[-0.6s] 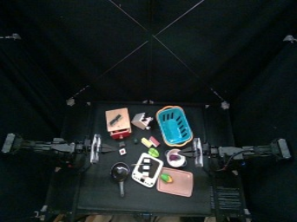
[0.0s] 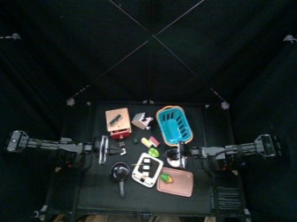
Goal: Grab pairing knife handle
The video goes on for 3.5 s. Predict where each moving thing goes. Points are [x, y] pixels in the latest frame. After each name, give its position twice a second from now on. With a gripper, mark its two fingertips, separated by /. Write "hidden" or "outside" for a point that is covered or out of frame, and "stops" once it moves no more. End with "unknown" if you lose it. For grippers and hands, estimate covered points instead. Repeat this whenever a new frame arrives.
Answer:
robot's left gripper: [122, 152]/[122, 153] [123, 151]/[123, 156] [123, 152]/[121, 162] stops
robot's right gripper: [165, 155]/[165, 155] [153, 162]/[153, 162] [151, 168]/[151, 163] [152, 169]/[152, 163] [151, 170]/[151, 162] [151, 169]/[151, 161] [151, 167]/[151, 160] [151, 166]/[151, 161]

